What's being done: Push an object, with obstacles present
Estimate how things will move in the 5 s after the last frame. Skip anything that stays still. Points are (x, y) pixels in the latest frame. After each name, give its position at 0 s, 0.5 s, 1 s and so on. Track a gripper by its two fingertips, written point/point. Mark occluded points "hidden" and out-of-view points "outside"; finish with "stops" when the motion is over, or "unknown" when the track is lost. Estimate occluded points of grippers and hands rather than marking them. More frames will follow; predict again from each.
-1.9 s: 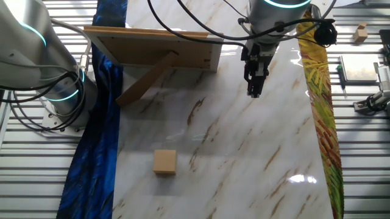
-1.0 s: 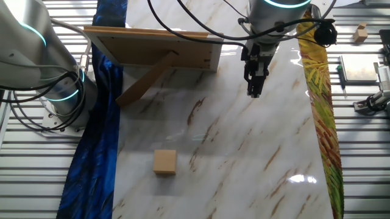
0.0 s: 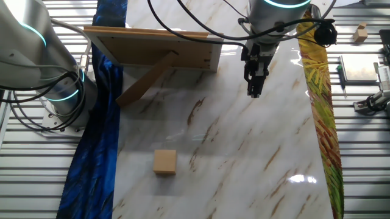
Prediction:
robot gripper: (252, 97)/(256, 97) (252, 95)/(256, 95) (250, 86)/(255, 87) (259, 82)/(263, 84) (273, 91)/(277, 93) (276, 94)/(280, 97) (273, 97)/(276, 100) (253, 109)/(257, 112) (226, 129)/(230, 131) (218, 137)/(221, 140) (219, 135)/(223, 137)

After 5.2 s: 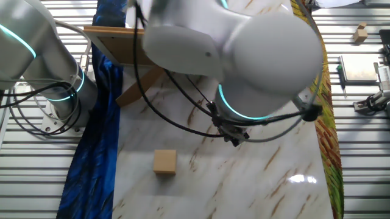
robot gripper: (219, 133)/(223, 136) (209, 132)/(212, 136) (191, 137)/(194, 141) (186, 138)/(190, 142) (182, 139)/(185, 143) (171, 156)/(173, 160) (168, 166)/(170, 170) (165, 170)/(168, 174) (166, 168)/(169, 172) (165, 171)/(168, 175) (172, 165)/(174, 169)

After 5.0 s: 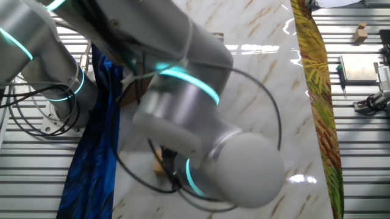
robot gripper: (172, 165)/(174, 169) (174, 161)/(176, 164) (177, 152)/(180, 156) (179, 153)/(181, 156) (174, 167)/(176, 171) (172, 177)/(174, 180) (175, 175)/(178, 179) (173, 173)/(175, 177) (168, 178)/(170, 182) (163, 183)/(165, 187) (167, 177)/(169, 180)

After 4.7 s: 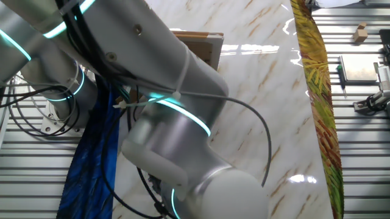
robot gripper: (163, 183)/(165, 187) (170, 172)/(172, 176) (177, 162)/(179, 166) (174, 165)/(177, 169) (168, 173)/(171, 177) (169, 174)/(172, 177) (170, 173)/(173, 176) (169, 175)/(172, 179) (173, 170)/(175, 174) (178, 163)/(180, 167) (183, 153)/(186, 157)

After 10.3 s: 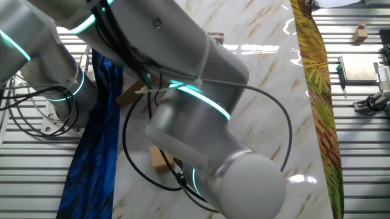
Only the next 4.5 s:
robot gripper: (174, 162)/(177, 165) (173, 164)/(175, 167) (177, 158)/(179, 162) (177, 160)/(179, 164) (174, 172)/(176, 175) (171, 175)/(173, 178) (171, 168)/(174, 171) (171, 160)/(174, 164) stops

